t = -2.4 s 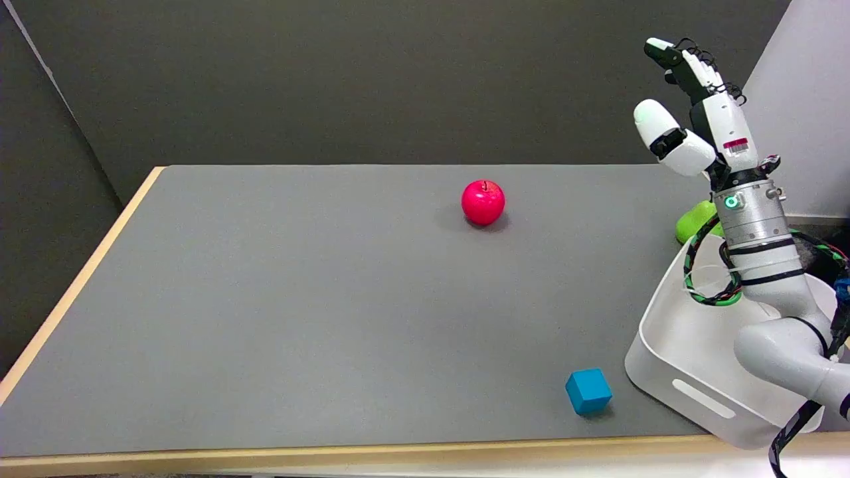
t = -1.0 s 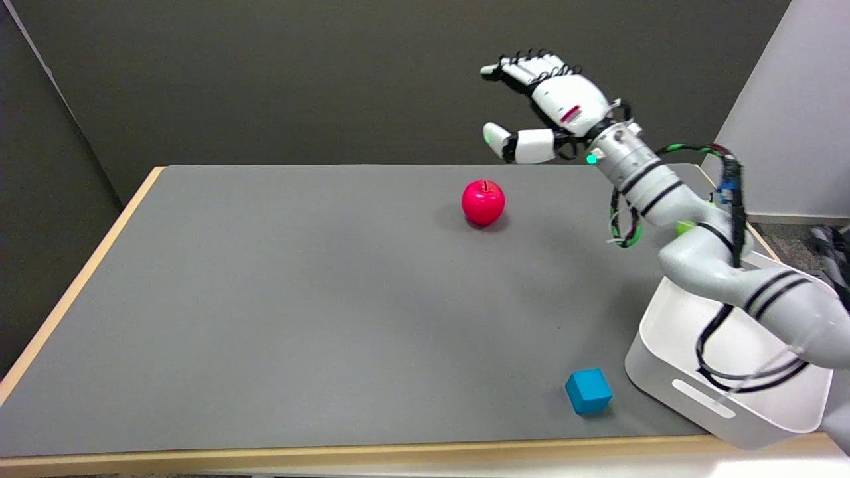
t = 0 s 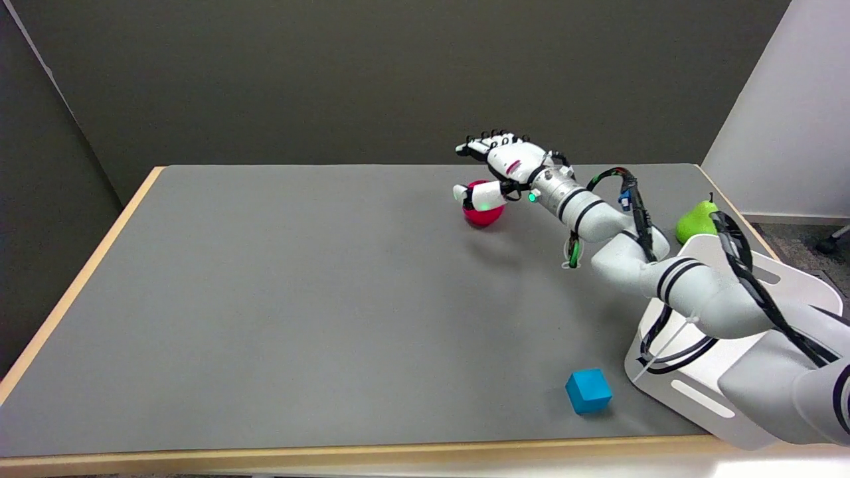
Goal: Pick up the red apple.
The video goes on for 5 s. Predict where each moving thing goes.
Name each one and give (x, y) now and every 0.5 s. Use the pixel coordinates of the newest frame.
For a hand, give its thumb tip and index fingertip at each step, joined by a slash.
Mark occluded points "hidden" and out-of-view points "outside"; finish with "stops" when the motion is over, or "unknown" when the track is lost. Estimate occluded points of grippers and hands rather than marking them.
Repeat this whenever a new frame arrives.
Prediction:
red apple: (483, 202) (483, 202) (483, 202) (484, 206) (488, 214) (488, 219) (512, 218) (540, 236) (557, 254) (570, 275) (585, 299)
white robot hand: (456, 190)/(457, 150) (449, 205)/(451, 169) (447, 213)/(448, 178) (449, 219)/(447, 185) (452, 217)/(456, 200) (455, 195)/(454, 196) (454, 170)/(455, 173) (470, 185)/(471, 164) (504, 196)/(507, 163) (531, 202)/(534, 167) (547, 211)/(548, 172)

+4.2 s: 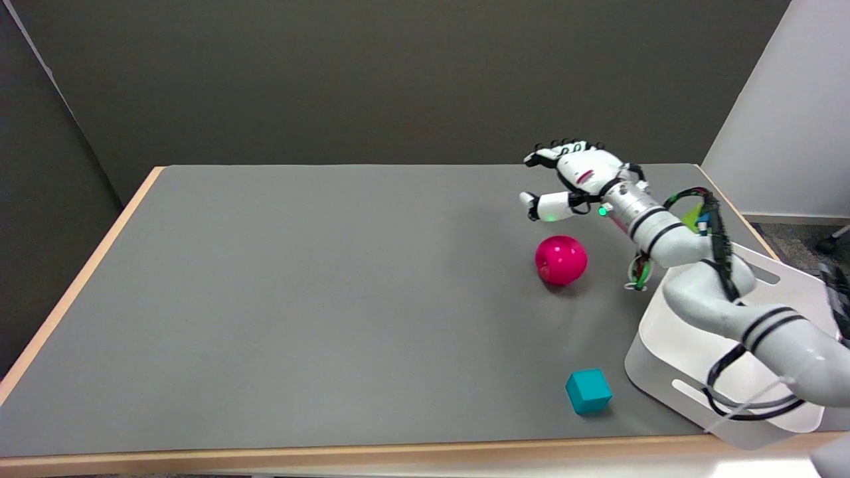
red apple: (560, 260) (576, 284) (591, 308) (600, 325) (604, 326) (607, 325) stops
white robot hand: (522, 197)/(525, 163) (538, 206)/(539, 169) (554, 215)/(554, 175) (578, 216)/(576, 173) (594, 211)/(591, 162) (585, 245)/(580, 196) (581, 299)/(576, 250) (593, 310)/(590, 262) (598, 290)/(596, 246) (589, 245)/(589, 214) (592, 214)/(592, 193)

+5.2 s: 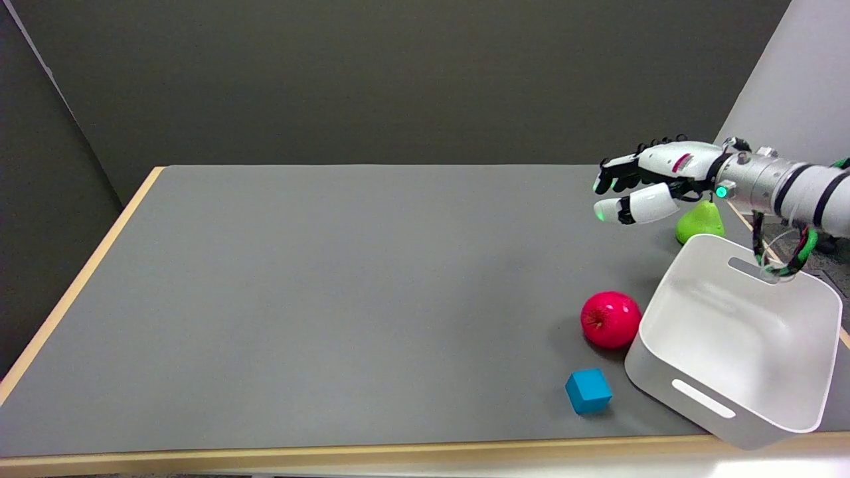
white robot hand: (596, 208)/(596, 190) (600, 198)/(602, 181) (604, 187)/(608, 171) (606, 231)/(615, 214) (603, 251)/(613, 235) (596, 263)/(606, 247) (592, 278)/(600, 261) (589, 289)/(594, 274) (588, 301)/(587, 285) (586, 314)/(581, 295) (601, 335)/(581, 303)

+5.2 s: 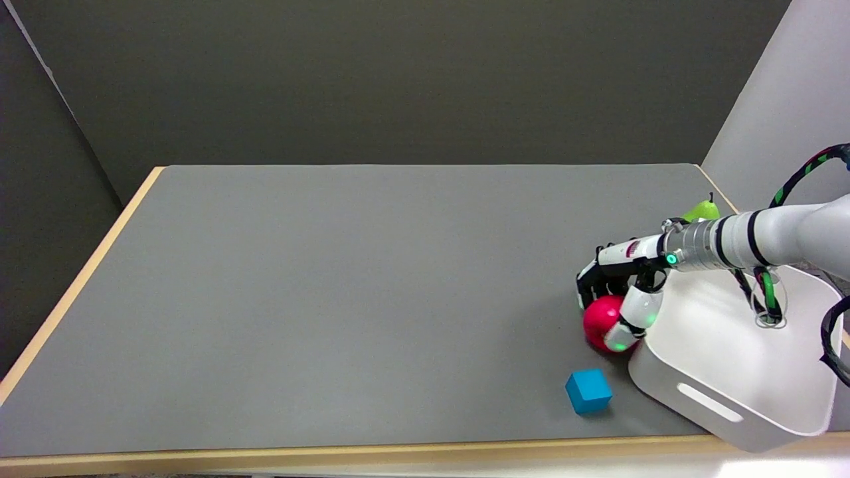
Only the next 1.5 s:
red apple: (612, 324) (608, 313) (600, 241) (595, 198)
white robot hand: (611, 345)/(582, 305) (608, 345)/(582, 292) (597, 277)/(575, 222) (591, 236)/(571, 179)

